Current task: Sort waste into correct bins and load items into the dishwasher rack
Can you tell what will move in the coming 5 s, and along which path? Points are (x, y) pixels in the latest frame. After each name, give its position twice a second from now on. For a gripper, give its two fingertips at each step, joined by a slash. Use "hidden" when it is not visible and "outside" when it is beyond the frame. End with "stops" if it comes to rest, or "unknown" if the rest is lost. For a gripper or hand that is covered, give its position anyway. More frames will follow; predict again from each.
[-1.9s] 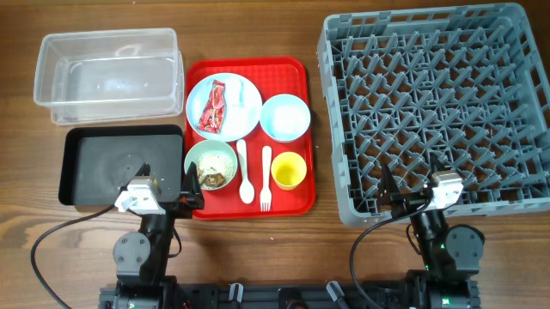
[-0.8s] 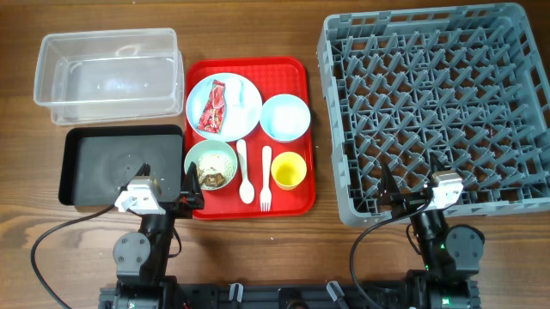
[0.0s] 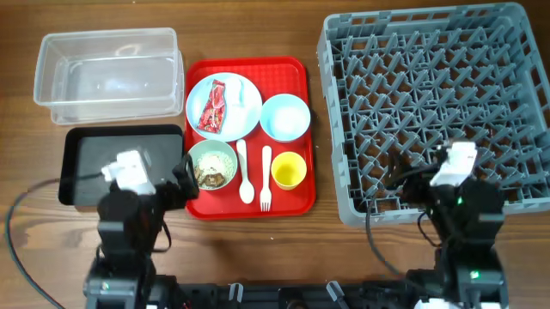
red wrapper: (212, 106) (212, 106) (207, 101) (181, 77) (160, 69) (151, 78) (150, 77) (151, 75) stops
crumpled white tissue: (234, 91) (234, 91) (234, 91) (234, 91) (234, 91) (234, 91) hidden hidden hidden (133, 88) (133, 88)
green bowl: (211, 165) (211, 165) (211, 165) (211, 165) (211, 165) (211, 165) (211, 165) (211, 165) (211, 165) (203, 163) (183, 158)
rice and food scraps: (212, 170) (212, 170) (212, 170) (212, 170) (212, 170) (212, 170) (212, 170) (212, 170) (212, 170) (203, 169) (178, 168)
robot's left gripper: (146, 166)/(188, 158) (156, 119)/(198, 108) (201, 100)/(234, 103) (215, 111)/(215, 111) (128, 63)/(133, 58) (195, 59)/(210, 53) (229, 94)/(242, 92) (177, 57)/(178, 57) (153, 89)/(173, 78) (237, 163)/(251, 162) (241, 168)/(241, 168)

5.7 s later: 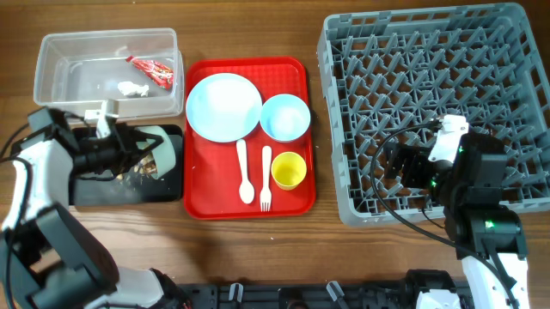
green bowl: (155, 152) (140, 143) (160, 144) (218, 160) (216, 167) stops
rice and food scraps: (144, 166) (148, 176) stops
yellow cup: (289, 170) (289, 170) (289, 170) (289, 170) (289, 170) (291, 158) (295, 96) (322, 115) (332, 113) (365, 126) (418, 154)
robot's left gripper: (163, 139)/(163, 139) (125, 128)/(125, 128) (122, 126)/(122, 126) (240, 160)/(240, 160) (262, 149)/(279, 150) (274, 163)/(282, 165) (275, 97)/(275, 97) (314, 124)/(314, 124) (312, 127)/(316, 122) (211, 123)/(228, 115) (167, 131)/(192, 118)
robot's right gripper: (387, 145)/(430, 149) (387, 145)/(429, 149) (386, 146)/(429, 149) (386, 146)/(429, 149) (386, 146)/(429, 149) (386, 146)/(429, 149) (367, 129)/(402, 120) (330, 141)/(337, 114) (331, 134)/(336, 117) (369, 116)/(393, 115) (416, 148)/(443, 156)

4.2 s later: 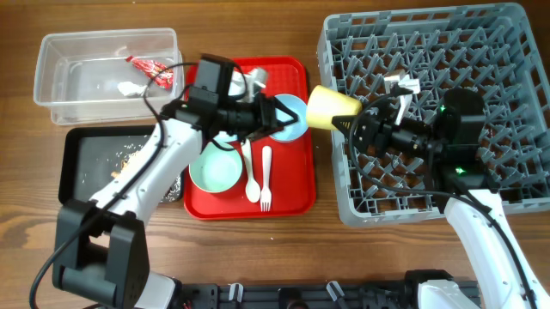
yellow cup: (333, 109) (387, 137) (416, 164) (412, 159) hidden hidden (408, 163) stops
light blue bowl: (285, 118) (285, 118) (285, 118) (285, 118) (285, 118) (284, 118) (303, 63) (341, 40) (386, 28) (395, 23) (384, 29)
robot's left gripper: (289, 126)/(300, 120) (171, 130)/(195, 117) (167, 131)/(192, 118) (163, 134)/(196, 117) (161, 135)/(195, 117) (119, 147)/(154, 120) stops
robot's right gripper: (335, 119)/(347, 107) (409, 129)/(439, 134) (410, 154)/(437, 163) (382, 84)/(419, 88) (285, 118)/(316, 112) (301, 128)/(307, 129) (320, 89)/(320, 89) (412, 22)/(413, 22) (413, 25)/(413, 25) (412, 21)/(413, 21) (400, 33)/(400, 33)

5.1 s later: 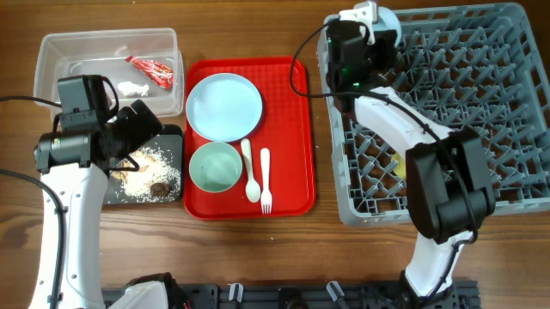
green bowl: (216, 167) (216, 167) (216, 167) (216, 167) (216, 167) (218, 170) (263, 132) (359, 37) (443, 41) (404, 52) (391, 64)
light blue bowl: (381, 31) (359, 62) (350, 75) (346, 76) (347, 70) stops
robot's left gripper: (119, 148)/(154, 121) (119, 148)/(154, 120) (119, 149)/(154, 120) (119, 149)/(154, 120) (118, 162)/(155, 133) (113, 181)/(152, 152) (113, 180)/(151, 150) (112, 175)/(150, 146) stops
robot's right gripper: (393, 34)/(393, 34) (367, 75)/(375, 73) (358, 127)/(361, 127) (342, 154)/(342, 154) (307, 101)/(328, 96) (234, 171)/(249, 167) (277, 128)/(277, 128) (395, 38)/(396, 38) (460, 45)/(460, 45) (413, 62)/(418, 62) (323, 88)/(351, 85)

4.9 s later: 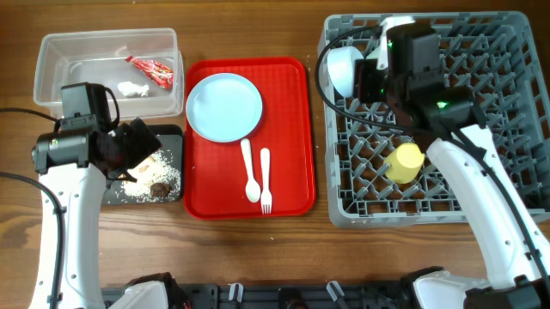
white plastic fork: (266, 181) (266, 181) (274, 180) (336, 146) (344, 136) (339, 136) stops
white plastic spoon: (250, 171) (250, 171) (250, 171) (250, 171) (250, 171) (250, 171) (265, 166) (302, 153) (339, 140) (346, 137) (346, 137)
light blue plate: (224, 107) (224, 107) (224, 107) (224, 107) (224, 107) (224, 107) (224, 107) (224, 107) (224, 107) (229, 114) (317, 77)
robot's right gripper: (363, 66)/(395, 64) (258, 169)/(283, 166) (275, 181)/(278, 181) (319, 139)/(319, 139) (341, 141)/(351, 141) (246, 146)/(268, 138) (254, 174)/(255, 173) (353, 124)/(355, 124) (305, 83)/(330, 84) (251, 124)/(267, 123) (341, 84)/(342, 84)

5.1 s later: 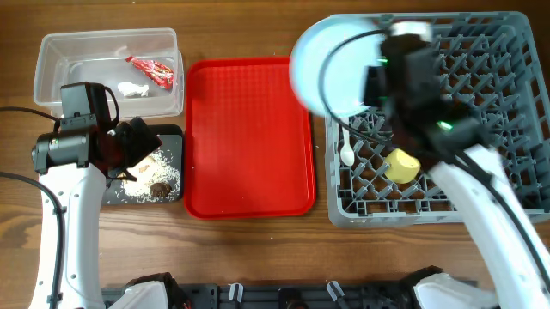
light blue plate: (339, 67) (361, 94) (380, 115) stops
robot's left gripper: (112, 171)/(150, 141) (112, 170)/(150, 141) (126, 156)/(165, 131) (142, 166)/(190, 159) (131, 192)/(182, 188) (131, 193)/(182, 189) (131, 193)/(182, 189) (131, 193)/(182, 189) (131, 193)/(182, 189) (119, 186)/(169, 178) (146, 164)/(189, 163)
robot's right gripper: (390, 67)/(390, 67) (442, 101)/(442, 101) (367, 97)/(410, 101) (373, 133)/(421, 133) (374, 153)/(421, 152) (402, 148)/(455, 143) (392, 158)/(439, 155) stops

